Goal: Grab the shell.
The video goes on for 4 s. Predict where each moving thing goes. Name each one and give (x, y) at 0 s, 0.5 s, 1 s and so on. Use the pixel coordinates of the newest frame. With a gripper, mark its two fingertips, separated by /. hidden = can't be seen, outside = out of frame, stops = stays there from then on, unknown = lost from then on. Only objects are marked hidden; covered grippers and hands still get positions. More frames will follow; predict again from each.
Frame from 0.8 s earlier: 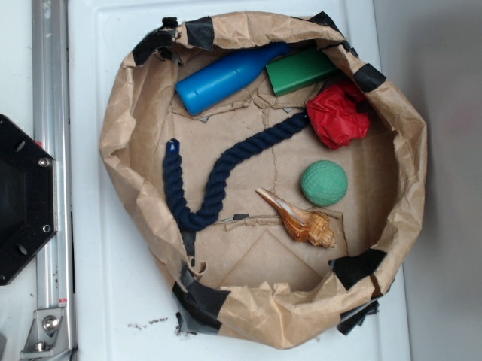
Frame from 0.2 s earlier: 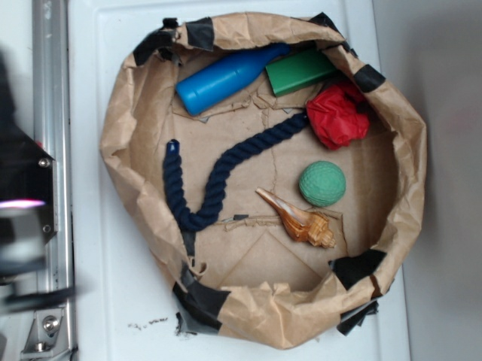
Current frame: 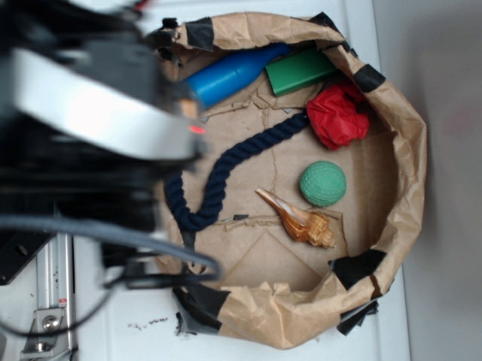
orange spiral shell: (303, 223) (303, 223) (303, 223) hidden hidden hidden hidden (271, 200) hidden
green dimpled ball: (322, 183) hidden hidden hidden hidden hidden (302, 171) (300, 171) hidden
black robot gripper: (172, 135)/(157, 199) (243, 155)/(223, 213) (297, 173)/(273, 227) (324, 189)/(300, 242) (309, 189)/(285, 239) (288, 185)/(265, 232) (289, 188)/(268, 227) (283, 191)/(266, 217) (333, 185)/(318, 212)

